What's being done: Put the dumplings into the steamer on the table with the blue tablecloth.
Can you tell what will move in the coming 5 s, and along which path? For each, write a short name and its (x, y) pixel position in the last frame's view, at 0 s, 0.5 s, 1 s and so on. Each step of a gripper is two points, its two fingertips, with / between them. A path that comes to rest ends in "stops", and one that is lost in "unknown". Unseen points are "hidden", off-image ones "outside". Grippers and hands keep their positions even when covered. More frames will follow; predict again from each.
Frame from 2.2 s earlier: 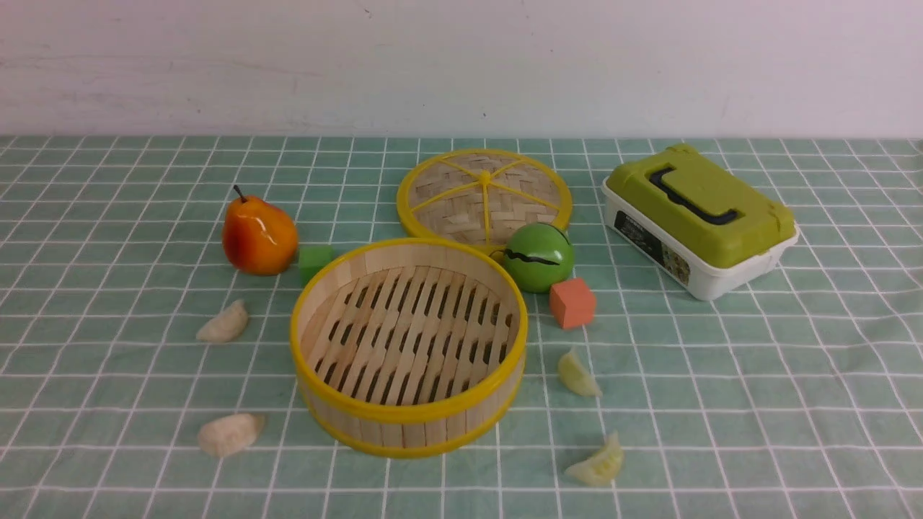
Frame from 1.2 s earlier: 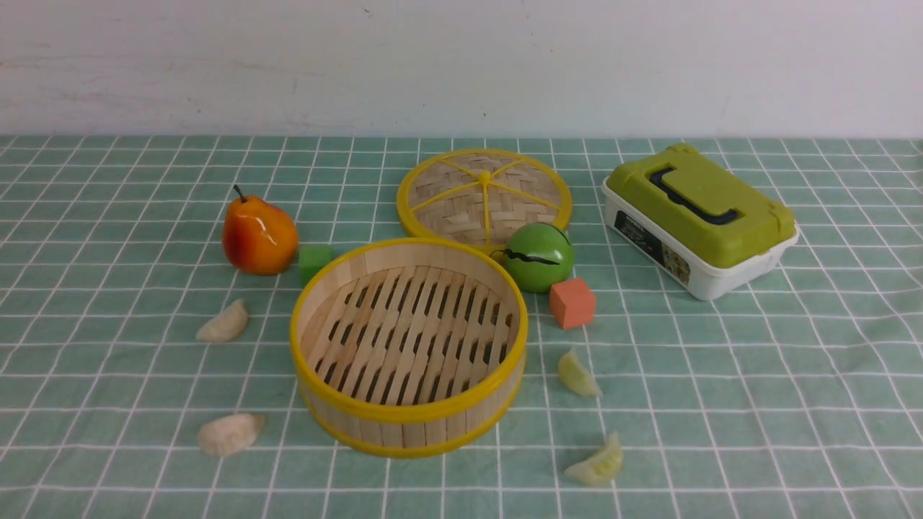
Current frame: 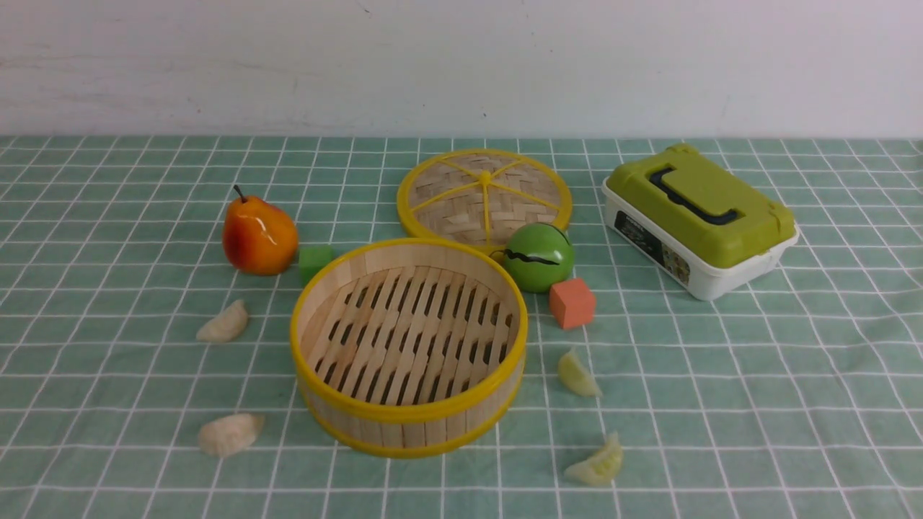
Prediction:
white dumpling: (224, 323) (224, 323) (224, 323) (226, 326) (286, 270) (354, 231) (380, 283) (391, 304) stops
white dumpling: (231, 434) (231, 434) (231, 434) (231, 434) (231, 434) (231, 434) (231, 434) (231, 434) (216, 439) (203, 425) (349, 326)
robot's left gripper: outside (89, 330)/(96, 327) (225, 306)/(240, 309) (226, 310)/(259, 323) (225, 292)/(245, 294) (384, 281)/(404, 279) (374, 300)/(415, 298) (188, 334)/(230, 340) (222, 412)/(249, 427) (217, 435)/(234, 439) (336, 261)/(355, 260)
robot's right gripper: outside (905, 451)/(906, 451) (826, 464)/(827, 463) (819, 457)/(821, 456) (816, 454)/(818, 453) (815, 450)/(817, 449) (815, 451)/(818, 450) (810, 459)/(814, 458) stops

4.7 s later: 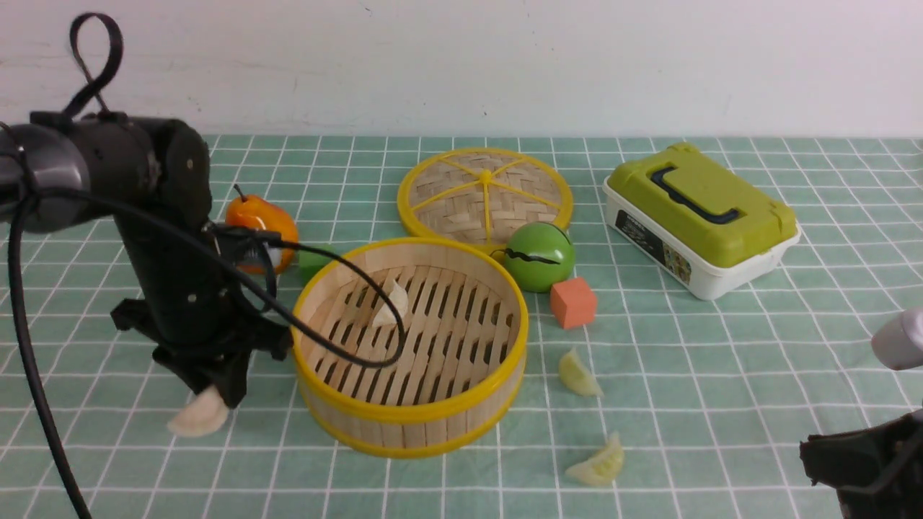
white dumpling: (200, 414) (448, 268) (457, 308) (457, 308) (457, 308) (457, 308) (457, 308) (457, 308) hidden (457, 308) (457, 308)
pale green dumpling: (578, 375) (578, 375) (578, 375) (578, 375) (581, 377) (583, 381) (552, 375) (384, 330) hidden (381, 365) (381, 365)
robot's left gripper: (217, 399)/(235, 403) (459, 251)/(477, 250) (465, 289)/(481, 289) (436, 217)/(471, 218) (208, 236)/(208, 236) (37, 499)/(37, 499) (26, 497)/(26, 497) (22, 483)/(22, 483) stops
robot's right gripper: (808, 459)/(813, 457) (808, 455)/(814, 453) (807, 456)/(813, 454) (774, 477)/(781, 474) (628, 447)/(644, 438) (558, 374)/(590, 358) (569, 380)/(587, 372) (359, 325)/(380, 321) (354, 360)/(386, 353) (413, 309)/(454, 302) (603, 475)/(623, 436)

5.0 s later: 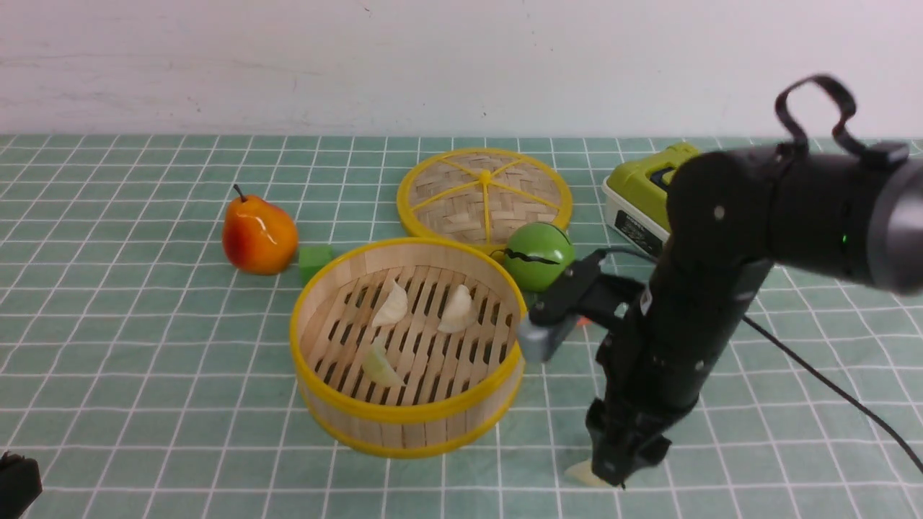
pale green dumpling: (597, 463) (597, 463) hidden (473, 311) (437, 363) stops
robot's right gripper: (603, 475)/(623, 436) (588, 485)/(588, 439) (608, 503)/(610, 480) (433, 301)/(451, 292) (407, 352)/(436, 348) (474, 247)/(498, 243) (780, 339)/(780, 338) (863, 468)/(865, 466) outside outside outside

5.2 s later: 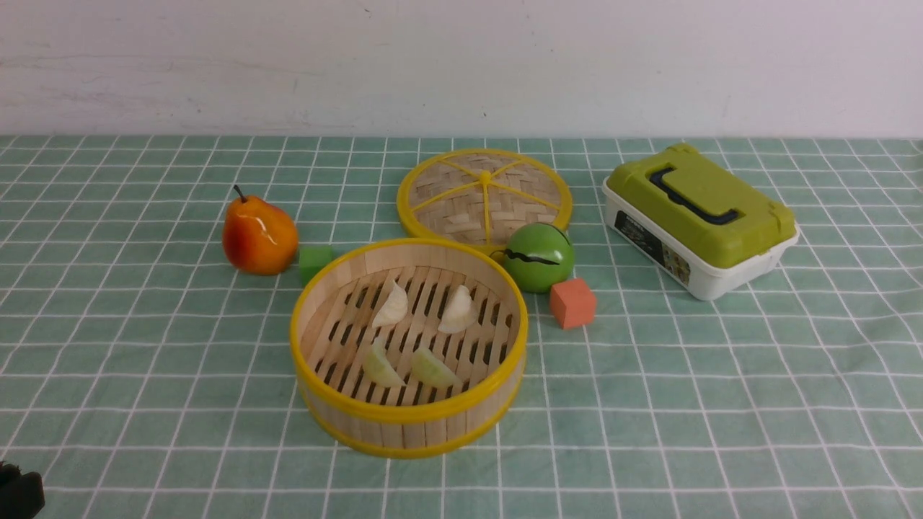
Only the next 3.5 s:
robot's left gripper: (8, 488)/(25, 494) (7, 487)/(27, 495) outside outside stops

